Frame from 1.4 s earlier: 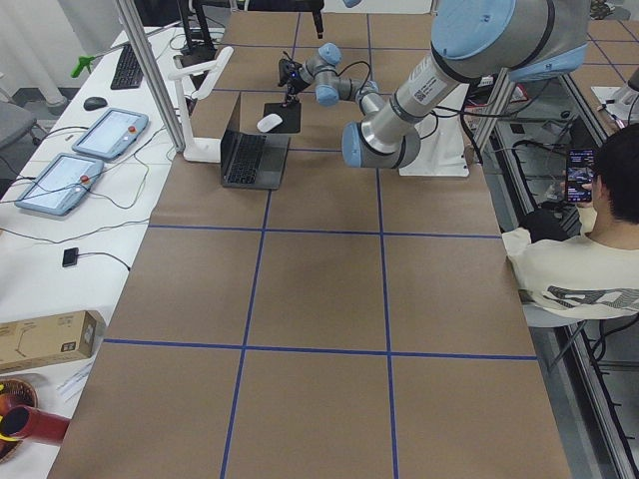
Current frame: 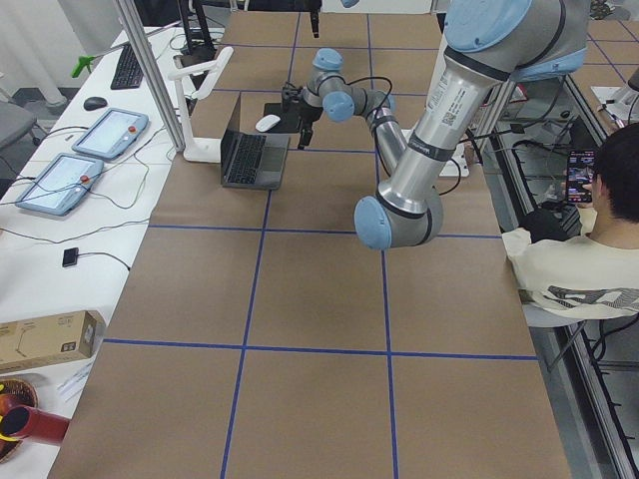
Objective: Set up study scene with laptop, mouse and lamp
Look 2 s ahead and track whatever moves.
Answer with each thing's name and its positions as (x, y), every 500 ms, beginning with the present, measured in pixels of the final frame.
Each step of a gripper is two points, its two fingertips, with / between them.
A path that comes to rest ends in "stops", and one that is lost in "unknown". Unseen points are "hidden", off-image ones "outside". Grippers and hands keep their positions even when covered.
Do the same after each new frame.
robot's left gripper: (294, 171)/(295, 152) (281, 211)/(285, 191) (266, 249)/(274, 225) (254, 309)/(265, 280) (251, 383)/(263, 346)
robot's right gripper: (318, 40)/(317, 27) (313, 42)/(312, 29) (312, 28)/(309, 18) (315, 20)/(312, 11) (316, 17)/(312, 8)

